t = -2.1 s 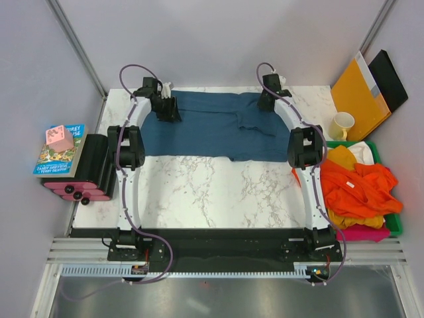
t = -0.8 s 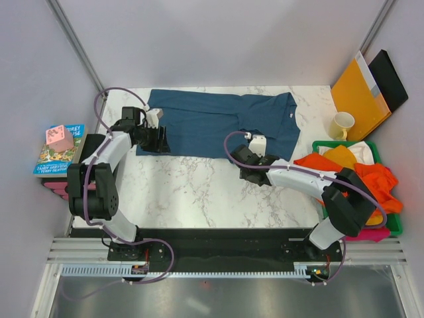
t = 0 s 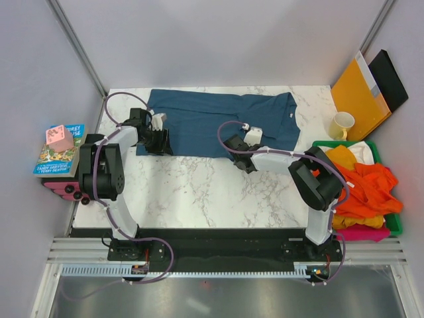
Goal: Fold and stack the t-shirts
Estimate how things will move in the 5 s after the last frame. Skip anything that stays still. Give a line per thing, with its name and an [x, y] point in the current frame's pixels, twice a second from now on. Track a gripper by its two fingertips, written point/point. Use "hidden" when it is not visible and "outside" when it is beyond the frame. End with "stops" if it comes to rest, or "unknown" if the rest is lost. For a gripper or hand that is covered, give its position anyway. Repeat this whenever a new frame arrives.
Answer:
robot's right gripper: [244, 161]/[252, 163] [249, 157]/[249, 157] [240, 166]/[245, 167] [255, 163]/[265, 166] [263, 159]/[273, 163] [266, 158]/[266, 158] [261, 134]/[261, 134] [258, 119]/[258, 119] [253, 111]/[264, 114] [262, 139]/[269, 142] [259, 135]/[266, 138]

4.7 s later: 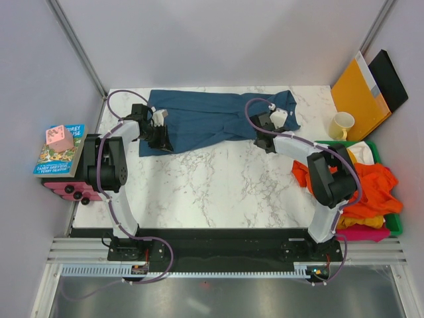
robot's right gripper: [262, 142]/[270, 145] [260, 136]/[267, 139] [263, 137]/[266, 139] [261, 136]/[267, 140] [259, 136]/[265, 139] [260, 136]/[262, 137] [262, 143]/[262, 143] [267, 145]/[267, 145] [267, 158]/[276, 162] [264, 159]/[273, 163] [266, 164]/[275, 169]

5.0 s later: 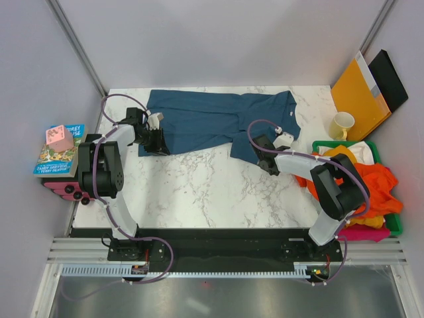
robot's left gripper: [167, 154]/[169, 154] [167, 155]/[169, 155] [153, 150]/[159, 149] [139, 157]/[146, 155] [136, 156]/[144, 154] [135, 151]/[143, 150] [135, 152]/[140, 151] [135, 153]/[143, 152] [137, 153]/[142, 153] [140, 154]/[140, 154] [141, 158]/[141, 158]
robot's right gripper: [266, 164]/[275, 169] [269, 166]/[270, 166] [268, 169]/[268, 169] [268, 169]/[268, 169] [268, 169]/[268, 169] [267, 169]/[267, 169] [267, 169]/[267, 169] [268, 170]/[268, 170] [268, 171]/[268, 171] [269, 173]/[269, 173] [278, 170]/[278, 170]

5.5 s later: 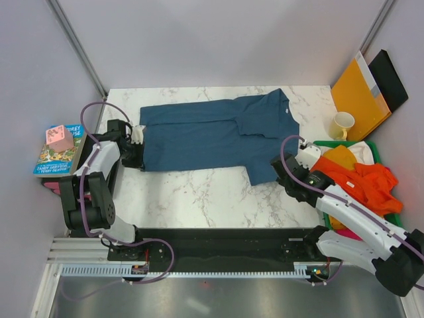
dark blue t-shirt: [221, 136] [223, 142] [222, 137] [221, 133] [220, 129] [220, 127] stops
robot's left gripper: [143, 168]/[143, 168] [143, 171]/[143, 171] [139, 149]/[139, 149] [141, 141]/[141, 141] [142, 135]/[142, 135] [144, 131]/[144, 131] [148, 129]/[148, 129] [147, 131]/[147, 131] [144, 130]/[144, 130] [132, 122]/[151, 122] [152, 131]/[157, 131]
robot's right gripper: [285, 176]/[285, 176] [291, 184]/[291, 184] [284, 158]/[284, 158] [289, 134]/[289, 134] [284, 115]/[284, 115] [284, 107]/[284, 107] [277, 105]/[277, 105] [273, 102]/[273, 102] [274, 102]/[274, 102] [264, 94]/[274, 97] [266, 115]/[266, 115]

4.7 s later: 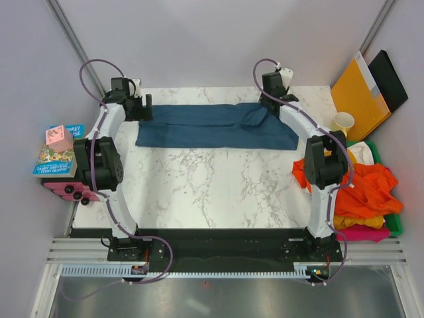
dark blue t-shirt: [219, 125] [219, 125] [219, 125] [219, 125] [219, 125] [219, 125] [219, 126] [217, 131] [210, 144] [208, 155] [212, 161]
robot's left gripper: [134, 119]/[153, 119] [159, 137]/[159, 137] [160, 140]/[160, 140] [157, 141]/[162, 141] [155, 128]/[166, 128] [156, 108]/[165, 109] [159, 117]/[167, 118] [159, 130]/[159, 130] [161, 161]/[161, 161] [175, 188]/[175, 188] [201, 197]/[201, 197]
robot's right gripper: [266, 100]/[275, 102] [266, 125]/[266, 125] [253, 123]/[253, 123] [238, 112]/[240, 113] [239, 109]/[244, 110] [257, 141]/[257, 141] [255, 140]/[255, 140] [259, 146]/[259, 146] [266, 137]/[266, 137] [252, 124]/[252, 125] [243, 126]/[244, 127]

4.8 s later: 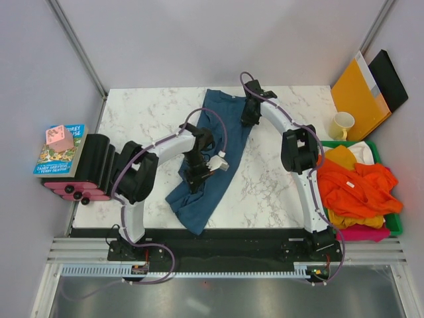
robot's left gripper: [194, 195]/[194, 195] [200, 199]/[200, 199] [181, 159]/[185, 162] [177, 172]/[180, 174] [183, 155]/[187, 157] [196, 152]/[199, 153] [200, 157]/[201, 157] [198, 148]/[202, 149] [189, 147]/[193, 149] [184, 167]/[188, 169] [183, 171]/[187, 173]
robot's right gripper: [244, 126]/[245, 126] [248, 121]/[251, 121] [245, 111]/[249, 112] [236, 176]/[240, 176] [219, 146]/[222, 146] [232, 156]/[234, 156] [231, 143]/[233, 143] [232, 136]/[236, 137] [232, 142]/[236, 143] [239, 187]/[242, 187] [228, 180]/[232, 180]

